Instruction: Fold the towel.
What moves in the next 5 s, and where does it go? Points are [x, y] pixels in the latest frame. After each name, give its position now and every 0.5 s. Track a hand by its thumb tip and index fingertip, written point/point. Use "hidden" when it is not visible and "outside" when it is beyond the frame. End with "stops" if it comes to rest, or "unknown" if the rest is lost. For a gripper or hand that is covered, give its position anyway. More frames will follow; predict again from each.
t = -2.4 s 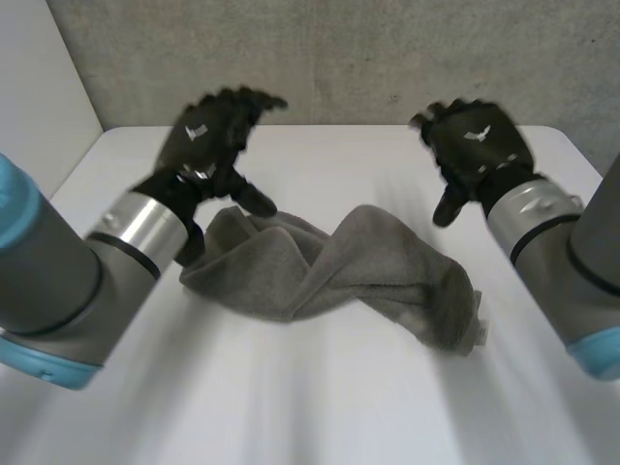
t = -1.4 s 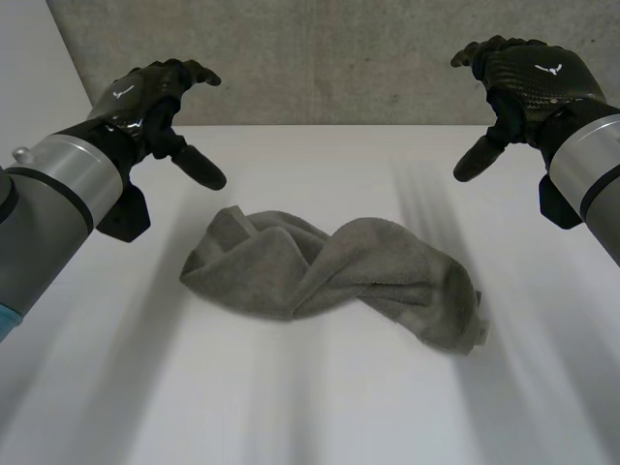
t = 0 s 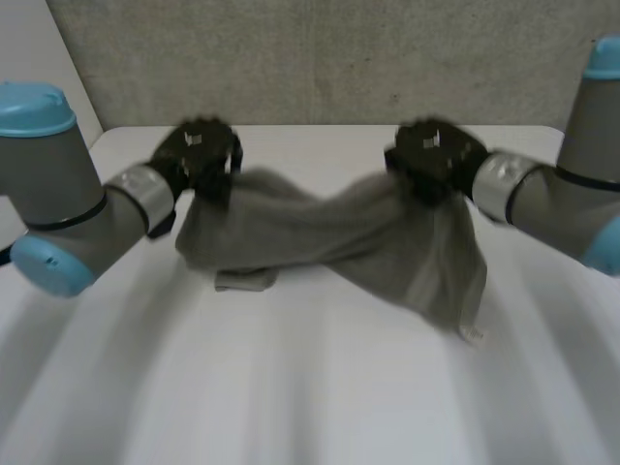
gray towel: [344, 239] [325, 249] [315, 264] [313, 272] [313, 272] [314, 273] [315, 276] [315, 279] [316, 283] [316, 286] [318, 288]
left robot hand: [223, 201]/[238, 169] [227, 244]/[236, 211] [236, 282]/[248, 231] [242, 321]/[262, 270] [230, 351]/[261, 310] [221, 357]/[255, 317] [218, 353]/[249, 315] [210, 356]/[239, 319] [203, 358]/[229, 324] [198, 361]/[221, 328] [198, 363]/[222, 329]
right robot hand: [418, 199]/[392, 170] [445, 268]/[398, 226] [447, 312]/[401, 243] [444, 332]/[404, 254] [471, 344]/[434, 279] [476, 336]/[444, 284] [459, 323]/[431, 277] [461, 337]/[428, 283] [463, 350]/[424, 290] [467, 358]/[426, 296] [484, 348]/[450, 301]

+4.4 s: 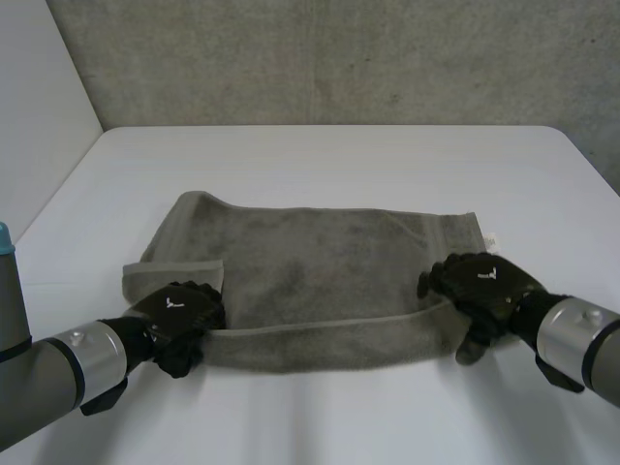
gray towel: [316, 286] [317, 287] [318, 287] [320, 283] [327, 241] [334, 213] [333, 258] [331, 268] [331, 267] [330, 265] [325, 260]
left robot hand: [198, 360]/[221, 327] [198, 363]/[222, 329] [201, 360]/[225, 327] [194, 356]/[219, 325] [175, 284]/[200, 252] [164, 220]/[183, 183] [152, 298]/[173, 263] [148, 332]/[176, 289] [141, 338]/[168, 290] [133, 318]/[153, 284] [141, 284]/[161, 249]
right robot hand: [464, 360]/[421, 294] [481, 350]/[446, 300] [492, 332]/[464, 296] [508, 311]/[485, 286] [520, 229]/[498, 202] [516, 160]/[495, 129] [521, 230]/[503, 206] [530, 259]/[514, 237] [547, 263]/[532, 243] [537, 259]/[521, 238] [522, 234]/[503, 213]

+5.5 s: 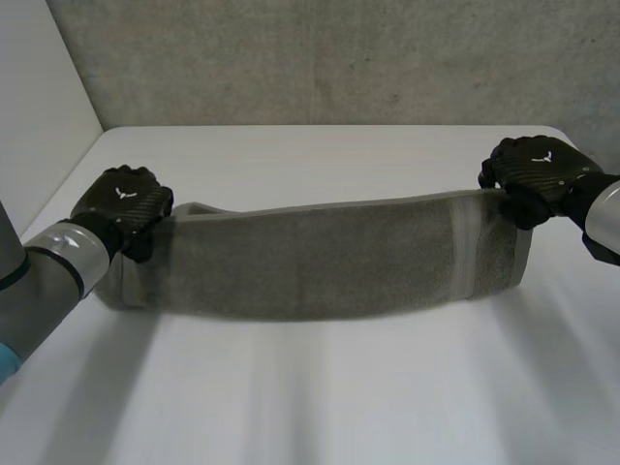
gray towel: [320, 256] [321, 146] [325, 81] [340, 198] [329, 273] [322, 259] [325, 249] [327, 255] [327, 255] [330, 255] [346, 258]
left robot hand: [150, 251]/[168, 215] outside outside outside [175, 268]/[193, 238] [188, 231]/[204, 205] [197, 220]/[217, 182] [198, 249]/[229, 181] [176, 294]/[206, 218] [167, 310]/[178, 236] [164, 304]/[173, 231]
right robot hand: [506, 210]/[485, 187] outside outside outside [516, 239]/[496, 220] [504, 231]/[485, 204] [499, 228]/[480, 185] [493, 249]/[469, 182] [507, 290]/[478, 215] [515, 300]/[496, 255] [550, 286]/[529, 248]

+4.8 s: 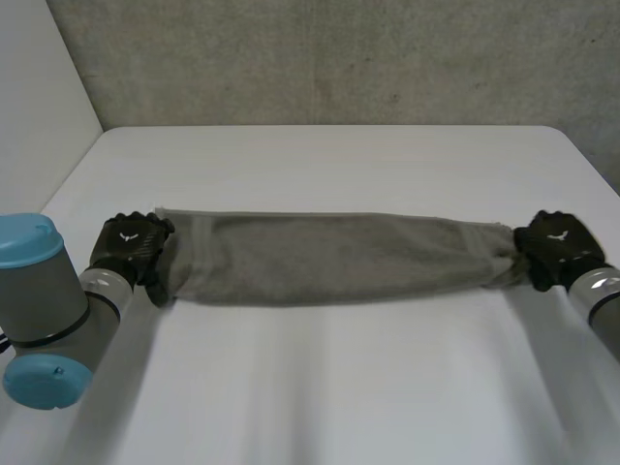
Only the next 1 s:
gray towel: [336, 256] [360, 263] [360, 263]
left robot hand: [164, 302]/[172, 231] [165, 306]/[174, 232] [215, 300]/[223, 230]
right robot hand: [536, 284]/[518, 247] [571, 289]/[546, 249] [571, 292]/[545, 250]

